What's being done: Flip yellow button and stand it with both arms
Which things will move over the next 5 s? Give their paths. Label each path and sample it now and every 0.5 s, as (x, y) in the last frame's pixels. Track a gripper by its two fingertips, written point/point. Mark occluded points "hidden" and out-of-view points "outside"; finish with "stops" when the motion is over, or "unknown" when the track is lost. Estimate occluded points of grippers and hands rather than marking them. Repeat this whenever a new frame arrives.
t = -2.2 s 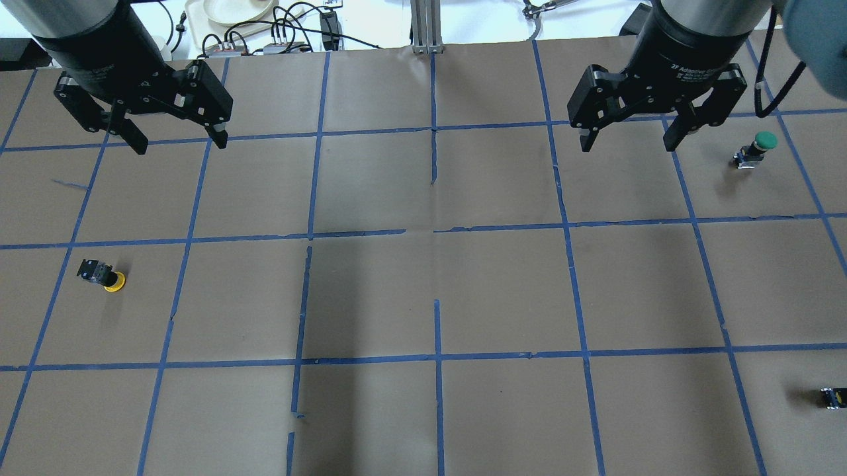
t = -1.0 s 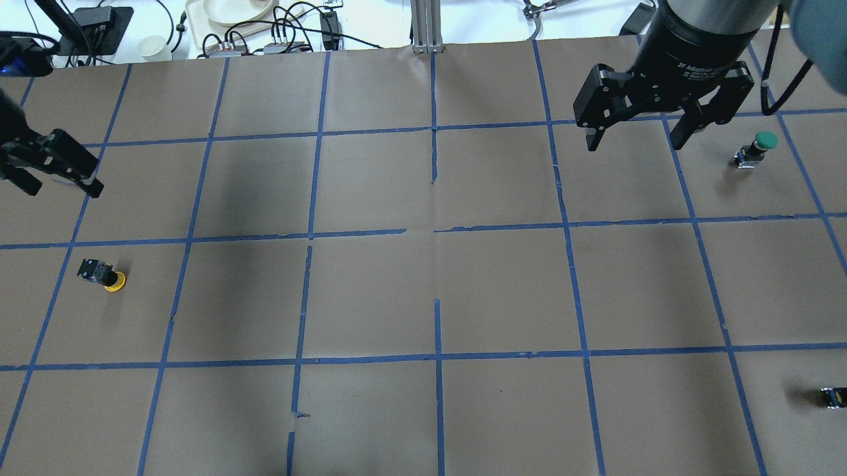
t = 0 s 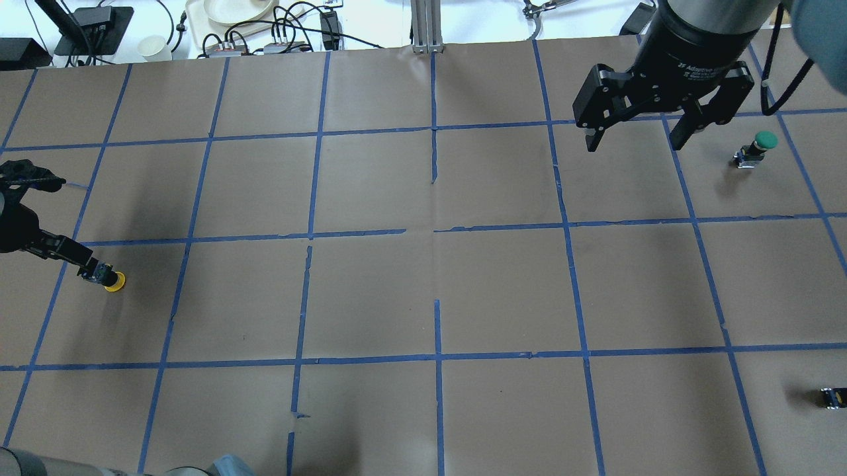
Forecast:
yellow push button: (102, 276) (102, 276) (104, 275) (145, 253) (187, 230) (228, 208) (340, 137) (391, 90) (440, 42) (449, 48) (450, 42)
robot's left gripper: (51, 254)/(93, 265) (68, 261)/(107, 270) (76, 268)/(113, 274) (90, 270)/(104, 273) (104, 257)/(118, 259) (207, 205)/(223, 203) (324, 141)/(336, 126) (404, 72)/(409, 41) (433, 63)/(432, 26) (437, 71)/(435, 34) (437, 57)/(434, 19)
robot's right gripper: (594, 147)/(672, 146) (593, 147)/(671, 145) (593, 147)/(671, 146) (592, 147)/(670, 145) (594, 148)/(671, 146) (593, 149)/(671, 147) (602, 152)/(680, 149) (601, 151)/(679, 152) (604, 141)/(681, 151) (576, 70)/(630, 128) (516, 6)/(546, 106)

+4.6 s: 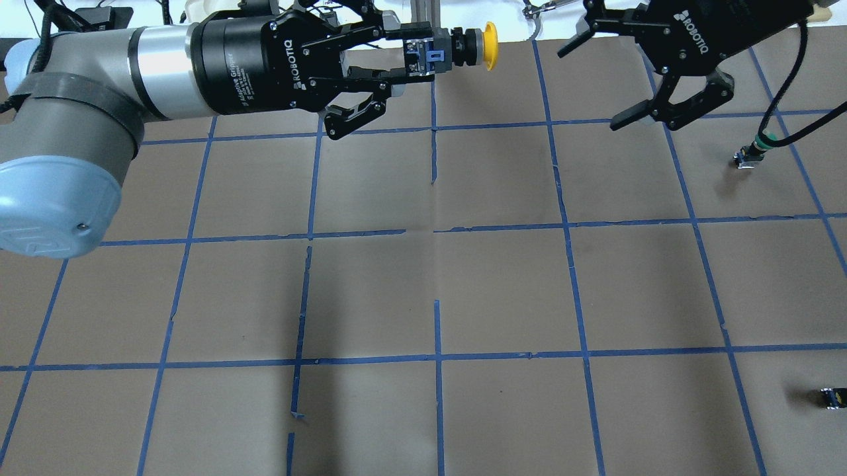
yellow push button: (450, 50) (450, 40) (449, 34) (449, 34) (449, 34) (449, 34) (449, 34) (448, 37) (449, 38) (493, 44) (562, 83)
robot's left gripper: (437, 68)/(435, 31) (437, 57)/(433, 18) (437, 53)/(433, 15) (437, 54)/(433, 16) (437, 54)/(433, 16) (437, 53)/(433, 15) (436, 53)/(433, 15) (437, 54)/(433, 15) (427, 81)/outside (415, 95)/(413, 2) (390, 141)/(407, 72)
robot's right gripper: (558, 56)/(607, 123) outside/(537, 94) outside/(517, 74) outside/(511, 80) outside/(506, 70) outside/(494, 87) (455, 11)/(468, 81) (452, 20)/(461, 67) (453, 20)/(461, 66) (489, 23)/(498, 64) (560, 85)/(577, 110)

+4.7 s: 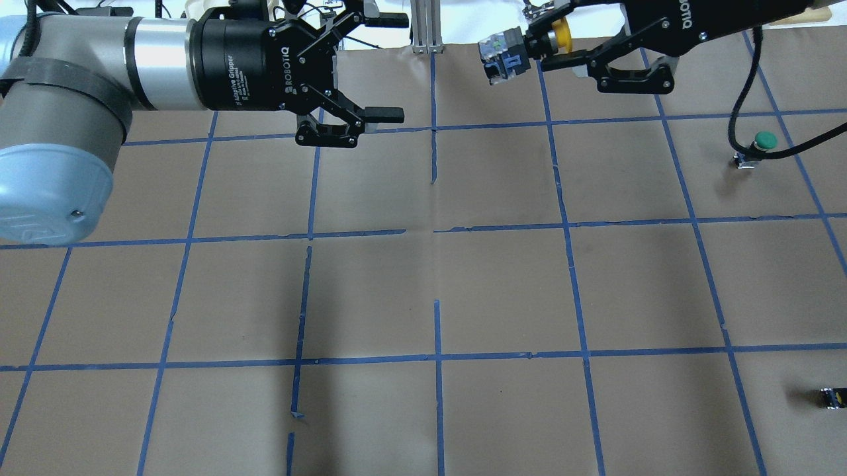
yellow push button: (524, 48) (596, 116) (668, 184) (736, 240) (783, 249) (793, 263) stops
robot's left gripper: (407, 111)/(411, 25) (369, 154)/(394, 95) (316, 143)/(354, 94) (266, 128)/(316, 89) (190, 127)/(255, 105) (151, 135)/(224, 128) (149, 135)/(221, 134) (165, 114)/(235, 108) (167, 132)/(238, 124) (170, 139)/(240, 133) (166, 132)/(236, 125)
robot's right gripper: (524, 31)/(535, 68) (597, 155)/(618, 167) (672, 239)/(689, 230) (752, 249)/(762, 233) (800, 257)/(802, 238) (812, 271)/(812, 253) (817, 276)/(818, 252) outside outside (793, 120)/(844, 92) (631, 137)/(700, 122)

